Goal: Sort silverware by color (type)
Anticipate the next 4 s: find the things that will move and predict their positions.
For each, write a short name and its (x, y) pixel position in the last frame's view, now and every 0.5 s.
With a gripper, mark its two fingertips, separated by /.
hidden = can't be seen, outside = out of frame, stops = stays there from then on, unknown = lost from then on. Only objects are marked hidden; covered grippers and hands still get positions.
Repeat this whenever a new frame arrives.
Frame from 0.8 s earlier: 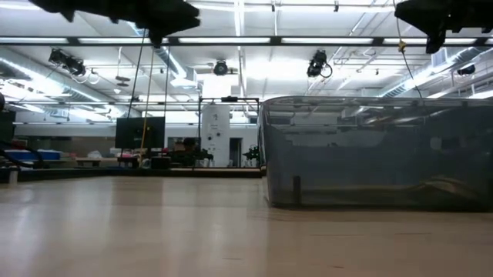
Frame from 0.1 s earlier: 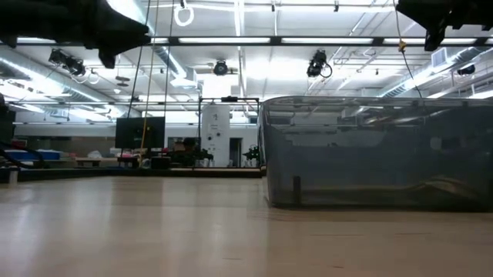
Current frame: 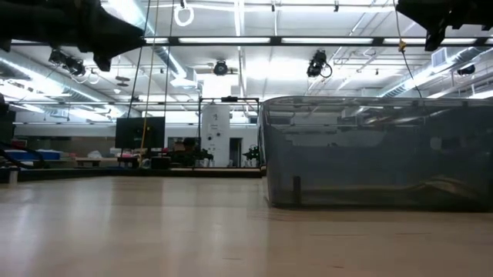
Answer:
robot's left gripper: (146, 42)/(144, 32) (137, 75)/(134, 68) (131, 76)/(126, 68) (132, 71)/(126, 62) stops
robot's right gripper: (397, 2)/(395, 8) outside/(395, 5) (391, 24)/(389, 31) (384, 57)/(383, 63) stops

